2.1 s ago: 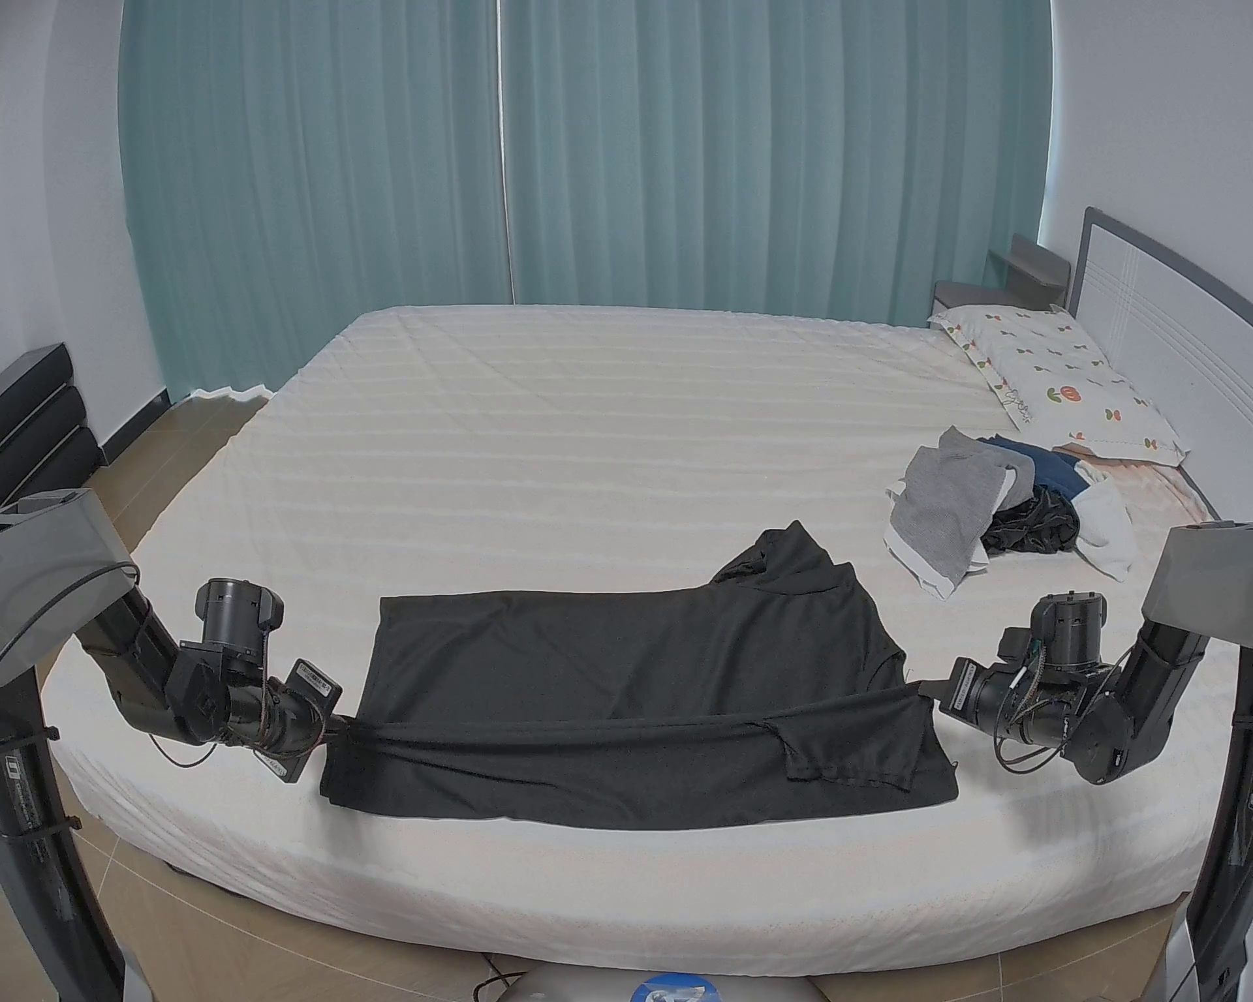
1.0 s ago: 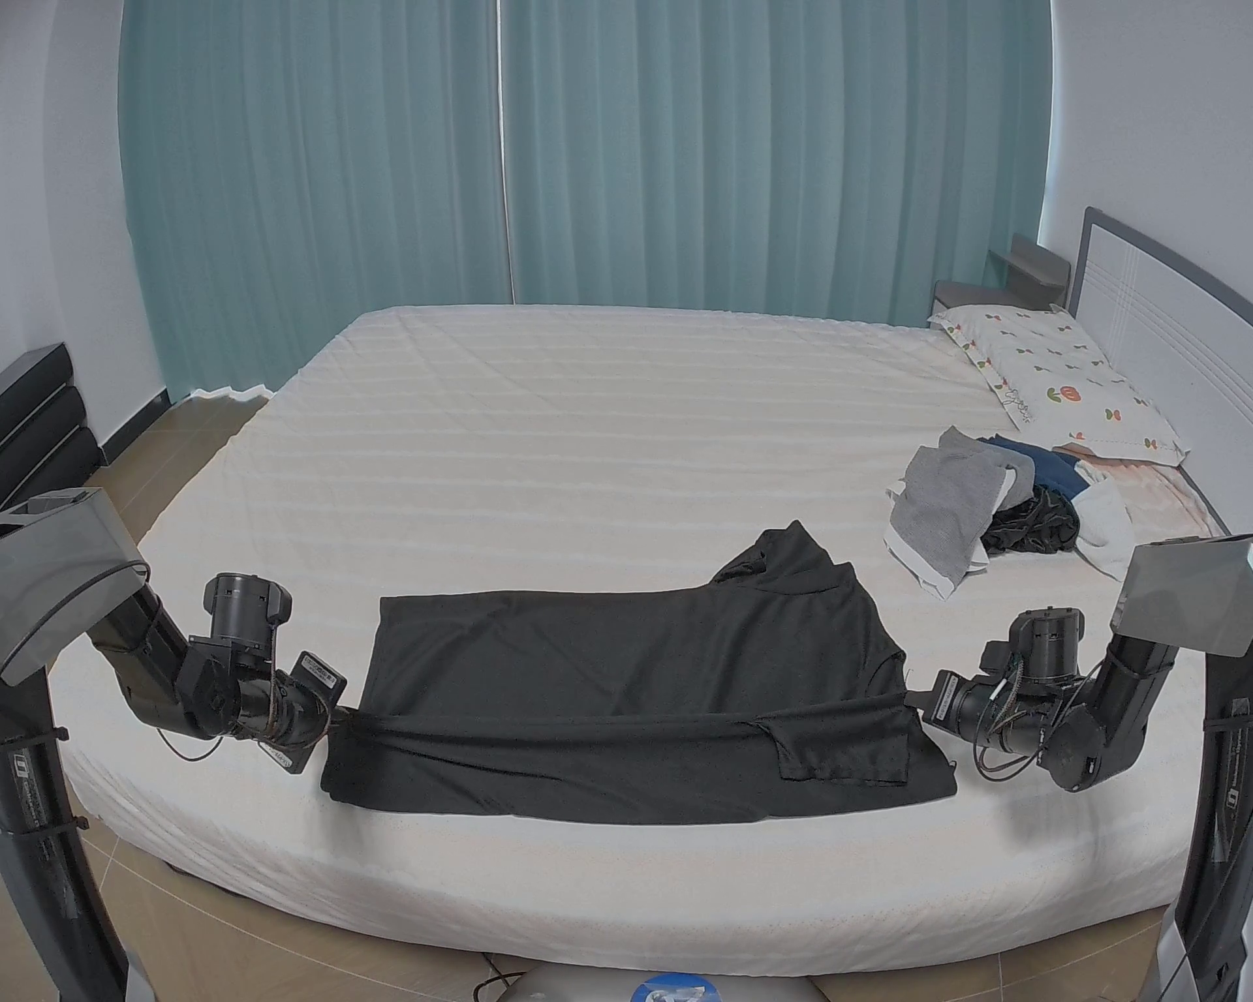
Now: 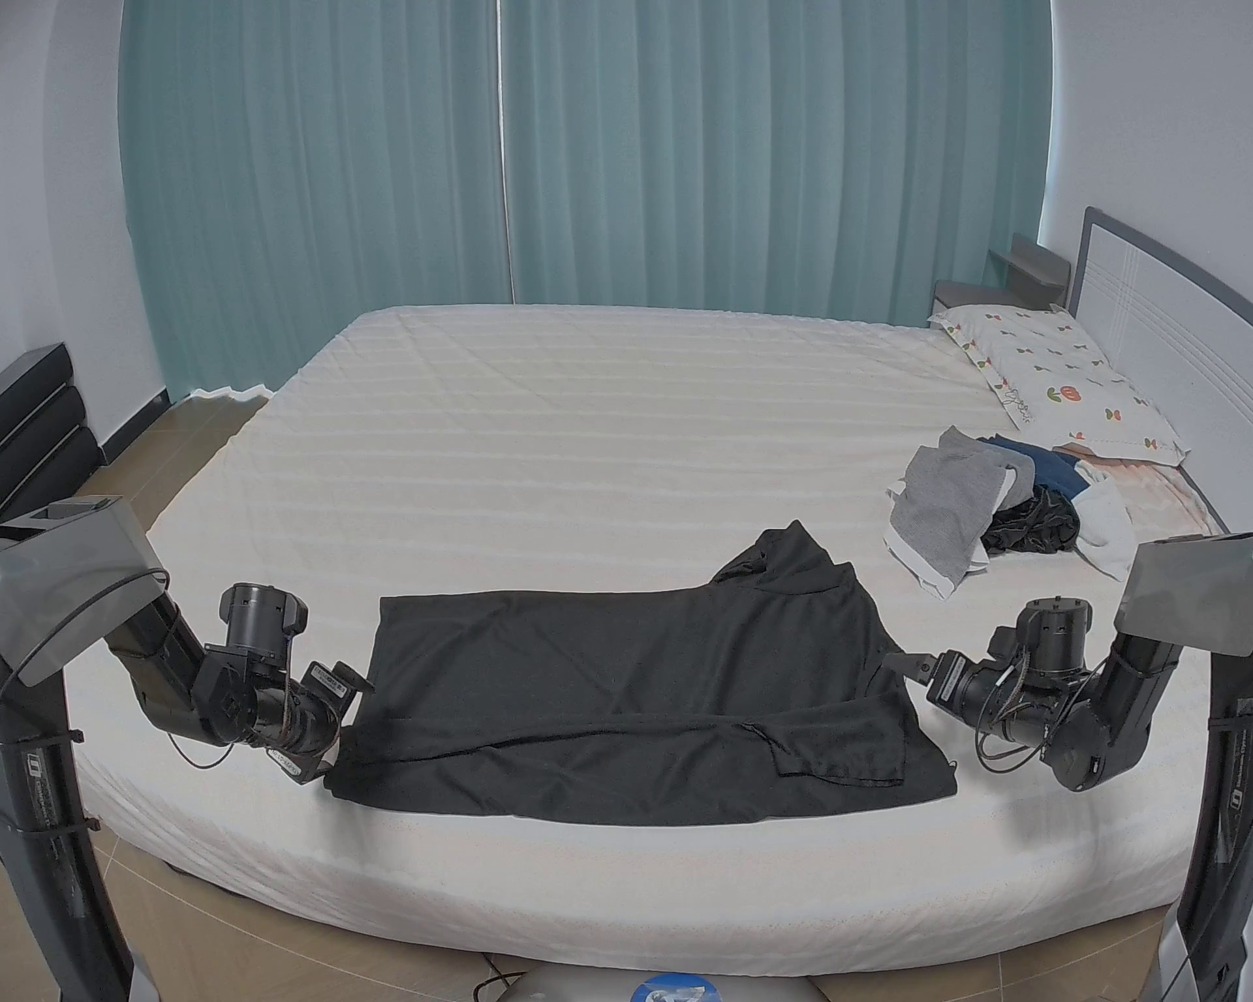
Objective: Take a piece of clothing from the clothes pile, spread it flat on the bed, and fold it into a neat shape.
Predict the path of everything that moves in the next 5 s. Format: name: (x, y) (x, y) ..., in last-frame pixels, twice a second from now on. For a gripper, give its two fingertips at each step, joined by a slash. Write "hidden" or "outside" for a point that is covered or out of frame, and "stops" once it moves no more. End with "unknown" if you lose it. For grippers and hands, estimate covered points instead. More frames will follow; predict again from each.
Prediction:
robot's left gripper: (330, 762)/(370, 690) (317, 770)/(340, 682) (310, 764)/(332, 675) (313, 764)/(336, 676) (315, 765)/(337, 677) (315, 766)/(338, 678) (315, 765)/(338, 677) (315, 765)/(338, 678) (311, 763)/(334, 676) (318, 768)/(346, 683) (318, 770)/(346, 686)
robot's right gripper: (891, 656)/(941, 689) (889, 673)/(936, 730) (875, 716)/(922, 774) (863, 726)/(911, 780) (892, 765)/(895, 768) (897, 757)/(899, 759) (915, 764)/(918, 767) (905, 772)/(930, 794) (897, 740)/(946, 788) stops

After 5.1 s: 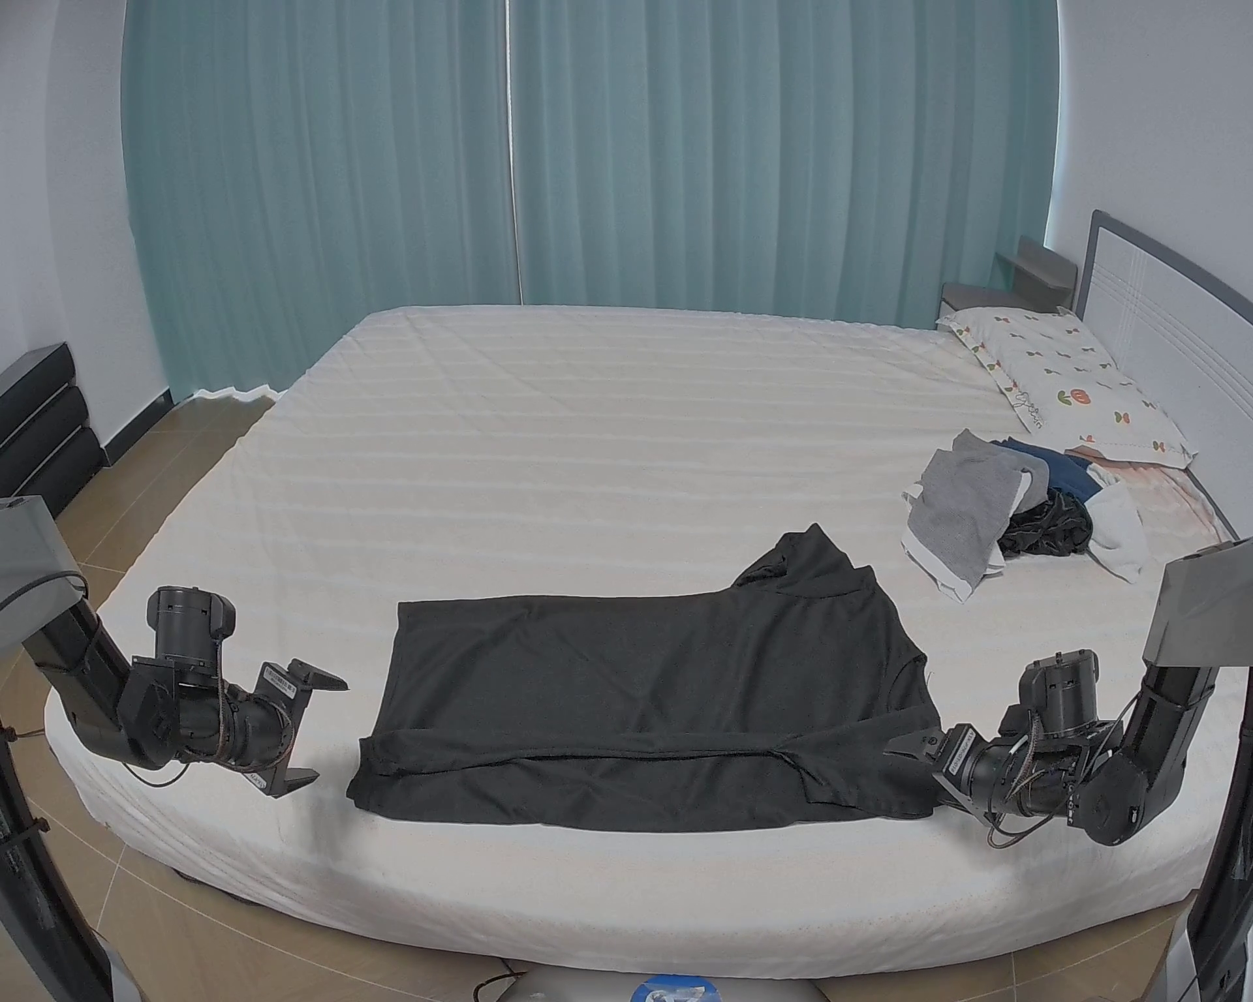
robot's left gripper: (318, 770)/(346, 686) (350, 761)/(385, 679) (365, 774)/(418, 708) (370, 781)/(423, 718) (371, 743)/(418, 676) (351, 691)/(384, 618) (352, 711)/(383, 636) (379, 731)/(421, 661) (388, 715)/(415, 676) (387, 697)/(389, 694) (383, 697)/(385, 693)
robot's right gripper: (895, 741)/(944, 789) (895, 735)/(944, 783) (895, 736)/(944, 784) (894, 737)/(943, 785) (895, 741)/(944, 791) (897, 747)/(945, 796) (898, 718)/(945, 768) (879, 717)/(928, 766) (889, 715)/(937, 764) (903, 695)/(952, 741) (899, 690)/(949, 729)

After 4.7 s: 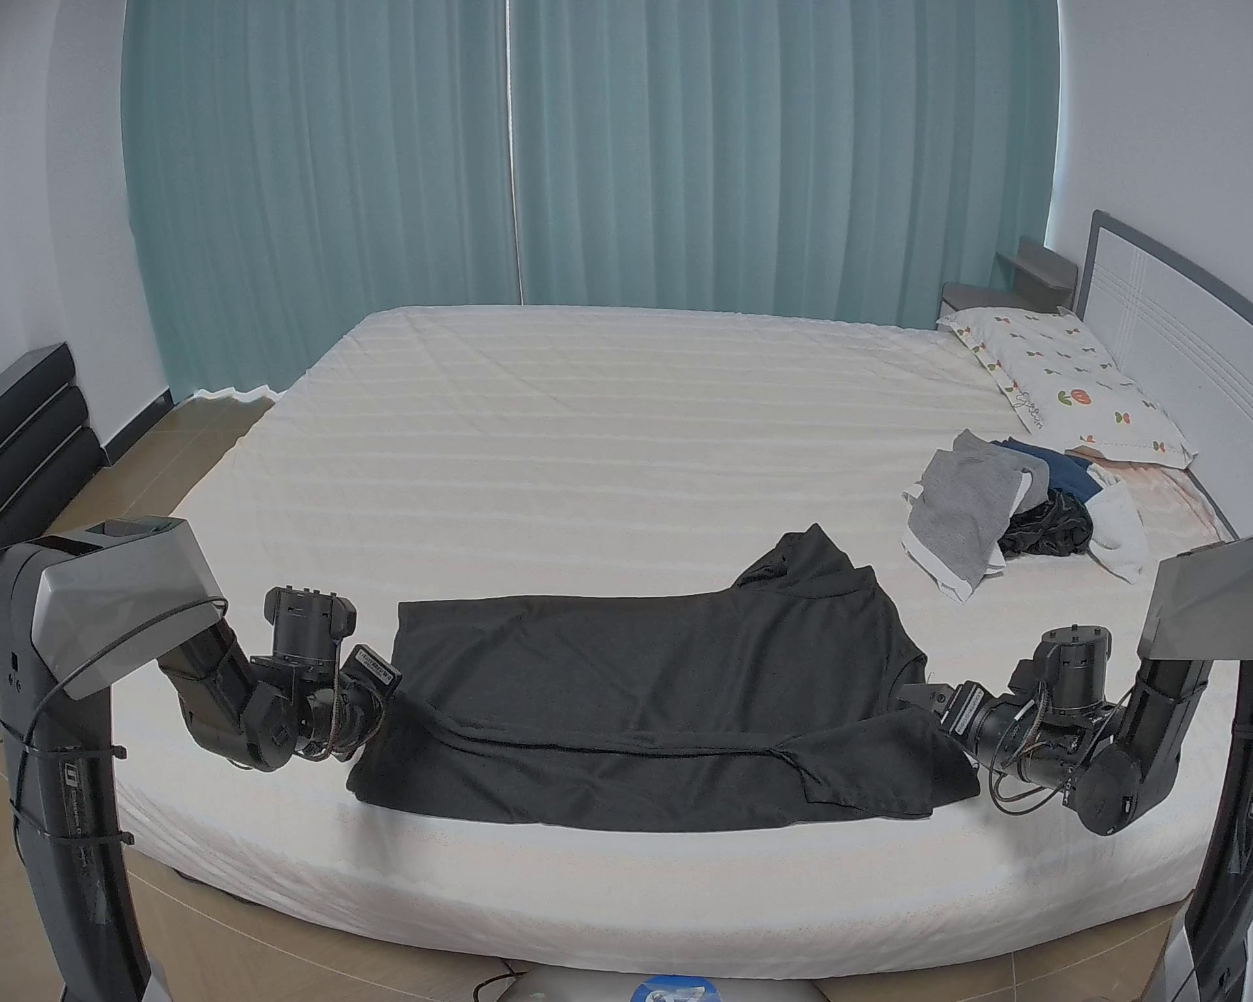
robot's left gripper: (385, 696)/(387, 693) (383, 697)/(386, 693) (384, 699)/(386, 695) (373, 698)/(375, 695) (365, 694)/(367, 690) (360, 707)/(409, 646) (381, 683)/(439, 641) (385, 702)/(439, 666) (384, 694)/(387, 692) (375, 702)/(379, 699) (376, 704)/(379, 701)
robot's right gripper: (907, 686)/(958, 726) (892, 689)/(941, 726) (897, 696)/(926, 717) (925, 684)/(927, 686) (926, 683)/(928, 685) (924, 688)/(926, 690) (919, 693)/(922, 695) (921, 694)/(924, 695) (923, 691)/(925, 693) (922, 677)/(924, 679) (921, 661)/(923, 663)

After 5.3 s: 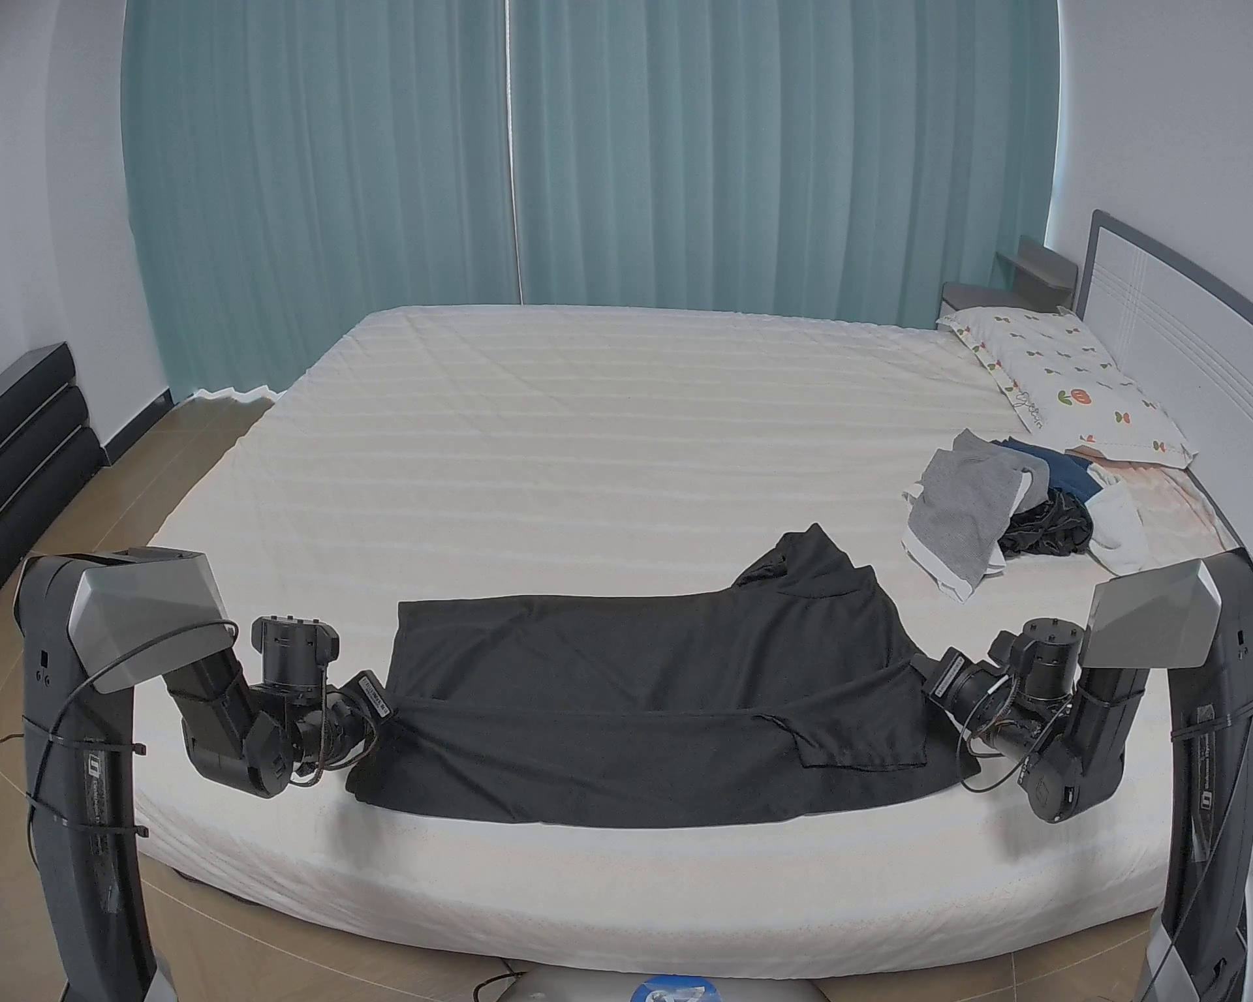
robot's left gripper: (377, 706)/(381, 704) (377, 700)/(380, 698) (380, 701)/(383, 698) (355, 727)/(409, 678) (349, 722)/(403, 672) stops
robot's right gripper: (918, 654)/(921, 656) (920, 661)/(922, 663) (918, 670)/(920, 672) (899, 655)/(943, 690) (912, 659)/(955, 700) (861, 722)/(907, 771) (851, 718)/(892, 771) (837, 718)/(881, 769) (857, 731)/(869, 745) (868, 742)/(870, 745) (871, 771)/(873, 774)

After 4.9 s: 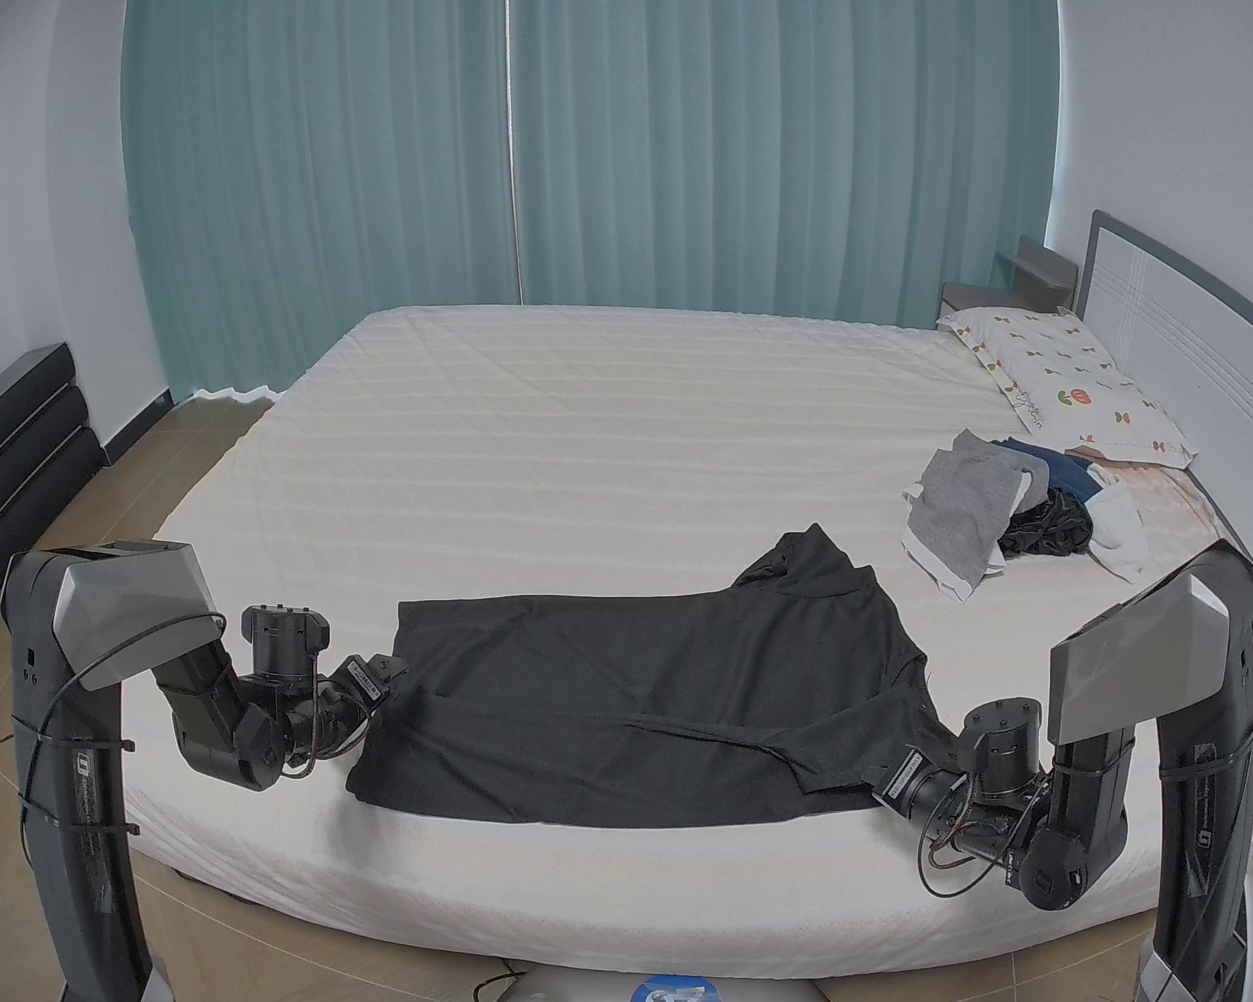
black T-shirt: (668, 703) (668, 703) (668, 706) (670, 721) stops
robot's left gripper: (351, 719)/(402, 666) (350, 718)/(402, 665) (349, 711)/(401, 658) (351, 699)/(401, 644) (355, 644)/(401, 586) (369, 629)/(418, 580) (393, 633)/(419, 608) (390, 620)/(392, 617) (384, 626)/(386, 623) (382, 633)/(385, 630) (382, 636)/(384, 633)
robot's right gripper: (871, 767)/(873, 769) (851, 749)/(903, 791) (900, 674)/(941, 727) (901, 671)/(943, 723) (899, 677)/(941, 729) (890, 676)/(933, 726) (886, 668)/(929, 718) (880, 628)/(924, 679) (877, 593)/(932, 630) (844, 552)/(902, 582) (834, 563)/(890, 592)

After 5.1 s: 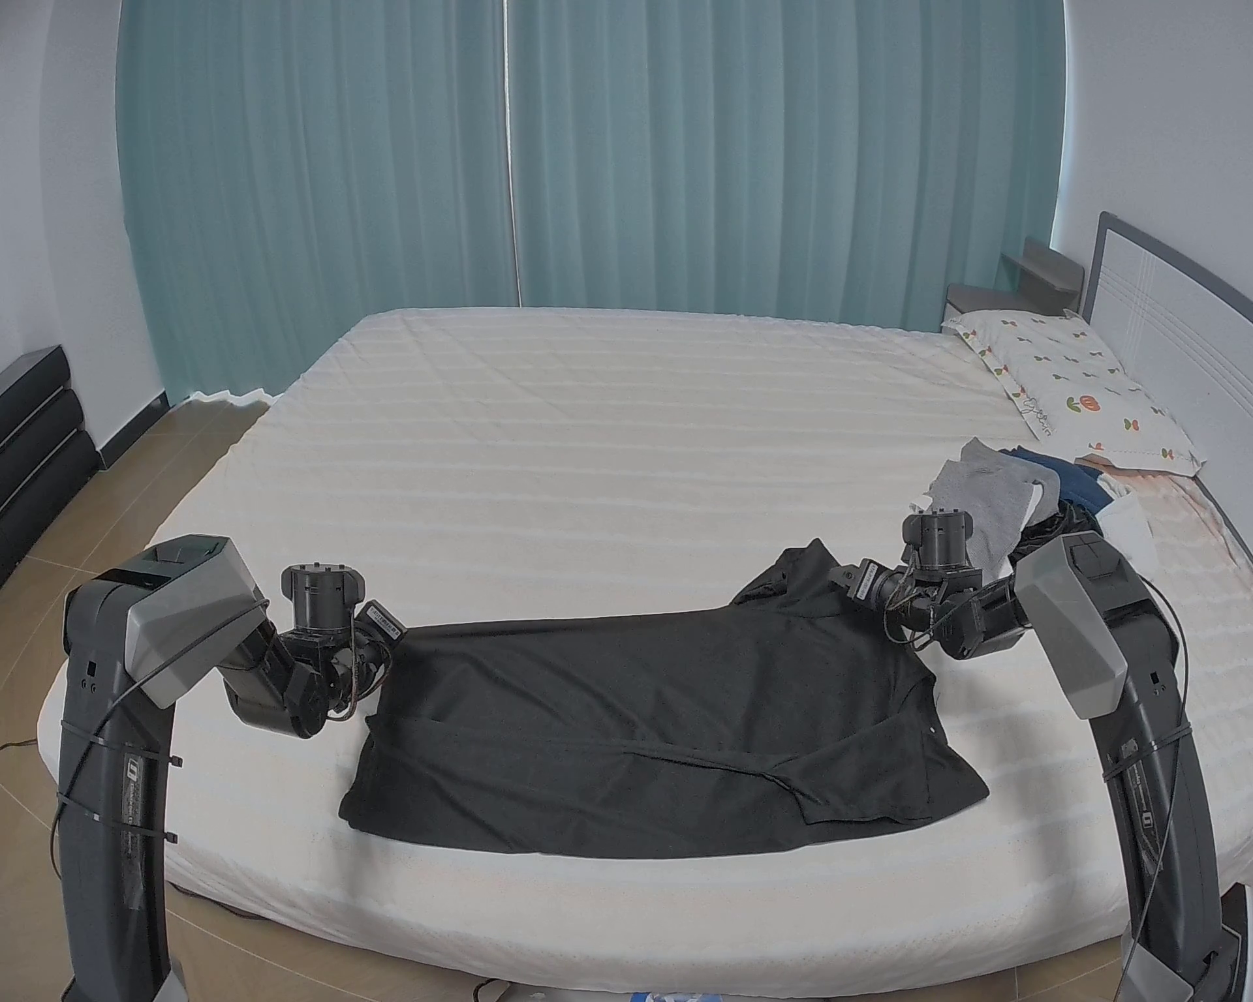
black T-shirt: (671, 728) (671, 721) (671, 714) (671, 712) (670, 730) (668, 743) (666, 756) stops
robot's left gripper: (382, 636)/(384, 633) (382, 633)/(384, 630) (366, 614)/(369, 610) (359, 607)/(361, 604) (354, 628)/(358, 626) (364, 673)/(368, 671) (366, 715)/(370, 715) (353, 725)/(388, 723) (332, 713)/(397, 697) (356, 697)/(404, 648) (359, 686)/(407, 635)
robot's right gripper: (837, 569)/(886, 593) (875, 568)/(878, 570) (895, 542)/(898, 544) (915, 543)/(917, 545) (925, 577)/(928, 579) (941, 647)/(944, 649) (937, 704)/(940, 706) (922, 706)/(948, 719) (873, 648)/(928, 682) (802, 678)/(865, 708) (767, 680)/(834, 707)

